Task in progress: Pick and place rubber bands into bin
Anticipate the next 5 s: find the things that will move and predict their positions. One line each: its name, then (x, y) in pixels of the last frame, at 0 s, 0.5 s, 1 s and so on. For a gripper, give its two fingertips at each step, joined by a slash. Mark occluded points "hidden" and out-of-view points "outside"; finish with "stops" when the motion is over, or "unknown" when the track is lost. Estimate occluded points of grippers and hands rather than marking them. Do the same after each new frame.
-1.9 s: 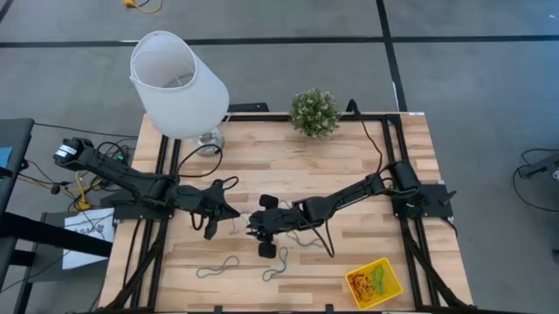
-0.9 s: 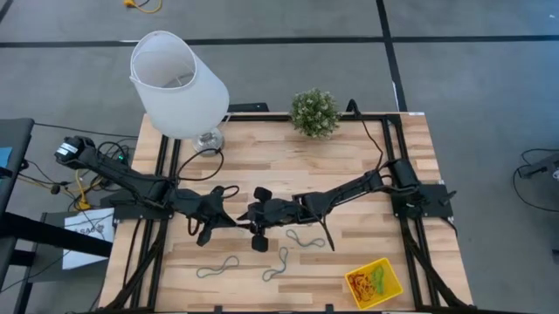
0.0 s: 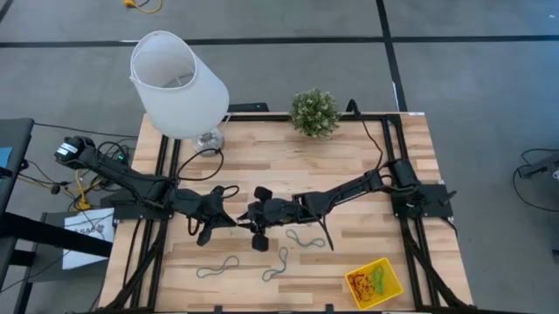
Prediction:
green rubber band: (230, 227) (230, 229) (231, 229) (233, 227) (244, 229) (310, 237) (345, 257) (381, 277) (380, 280) hidden (382, 286)
robot's left gripper: (236, 225)/(236, 225) (235, 226)/(235, 226) (236, 225)/(236, 225) (237, 224)/(237, 224) (238, 215)/(237, 222) (235, 214)/(235, 221) (235, 213)/(235, 220) stops
robot's right gripper: (238, 225)/(238, 220) (240, 228)/(241, 223) (236, 225)/(237, 220) (237, 222)/(237, 222) (242, 229)/(242, 229) (309, 242)/(309, 242) (377, 277)/(377, 277) (403, 287)/(403, 287) (396, 286)/(397, 285) (367, 260)/(370, 255) (357, 221)/(359, 214)

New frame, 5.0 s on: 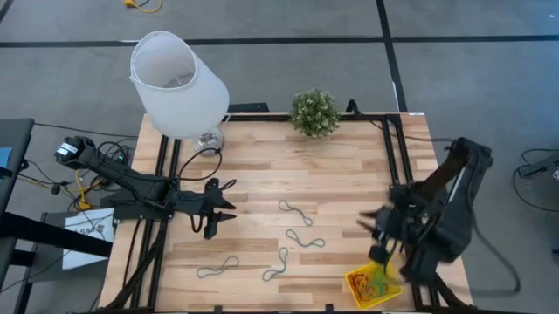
green rubber band: (305, 239) (305, 239) (305, 239) (305, 239) (305, 239) (306, 242) hidden hidden hidden hidden (376, 283)
robot's right gripper: (357, 221)/(359, 214) (329, 211)/(330, 206) (308, 234)/(308, 229) (304, 250)/(304, 245) (304, 246)/(304, 241) (305, 246)/(305, 246) (325, 254)/(325, 254) (378, 279)/(378, 279) (387, 288)/(387, 287) (374, 280)/(378, 277) (342, 242)/(344, 238)

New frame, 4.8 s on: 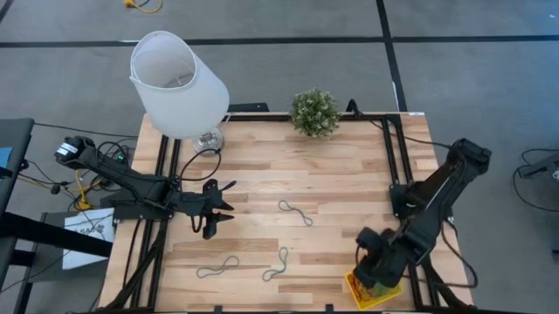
green rubber band: (295, 213) (295, 213) (295, 213) (295, 213) (295, 213) hidden hidden (379, 277) (377, 281) (376, 283) (376, 285)
robot's right gripper: (362, 267)/(365, 263) (324, 209)/(327, 205) (303, 212)/(305, 208) (298, 212)/(299, 209) (298, 216)/(299, 213) (299, 208)/(299, 208) (343, 241)/(343, 240) (383, 276)/(383, 276) (394, 284)/(397, 281) (338, 260)/(340, 255) (284, 271)/(284, 265)

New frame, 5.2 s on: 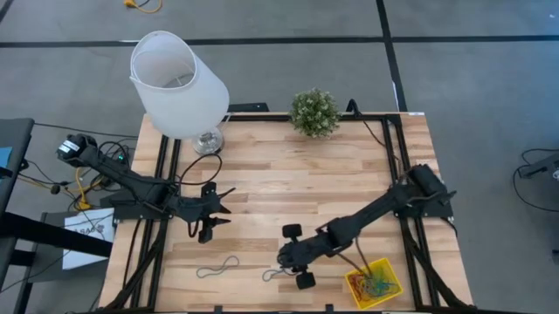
green rubber band: (277, 265) (277, 265) (277, 265) (278, 267) (278, 267) (278, 267) (281, 267) (310, 270) (354, 277) (368, 280) hidden
robot's right gripper: (281, 267)/(279, 262) (286, 278)/(284, 274) (284, 270)/(282, 266) (284, 270)/(282, 266) (286, 272)/(284, 268) (286, 270)/(286, 269) (277, 275)/(277, 275) (311, 270)/(311, 270) (367, 283)/(367, 283) (383, 274)/(383, 273) (374, 281)/(377, 277)

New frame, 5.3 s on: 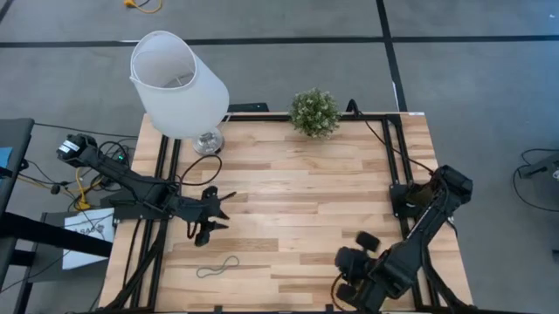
robot's left gripper: (229, 220)/(228, 227) (223, 241)/(221, 248) (227, 252)/(225, 259) (230, 251)/(229, 258) (229, 246)/(229, 253) (226, 250)/(226, 256) (226, 254)/(225, 261) (231, 257)/(231, 265) (229, 249)/(230, 256) stops
robot's right gripper: (341, 267)/(343, 262) (321, 244)/(322, 238) (343, 214)/(343, 207) (312, 222)/(312, 217) (300, 240)/(299, 235) (292, 246)/(291, 240) stops

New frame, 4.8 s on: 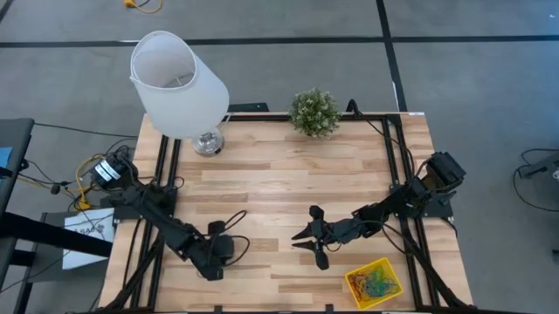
green rubber band: (218, 268) (218, 268) (218, 268) (238, 259) (254, 251) (256, 249) (262, 249) (262, 238) (272, 238) (321, 253) (369, 277)
robot's left gripper: (232, 248)/(232, 255) (235, 251)/(235, 257) (239, 255)/(239, 255) (258, 242)/(258, 242) (263, 240)/(263, 240) (261, 238)/(261, 238) (262, 235)/(262, 235) (264, 231)/(264, 231) (264, 226)/(263, 231) (233, 201)/(235, 210) (203, 188)/(205, 197)
robot's right gripper: (292, 245)/(292, 240) (292, 244)/(291, 239) (291, 240)/(290, 235) (276, 239)/(276, 234) (261, 244)/(260, 238) (265, 244)/(265, 239) (267, 242)/(267, 236) (265, 235)/(265, 233) (270, 233)/(270, 233) (331, 256)/(331, 256) (366, 278)/(366, 278)

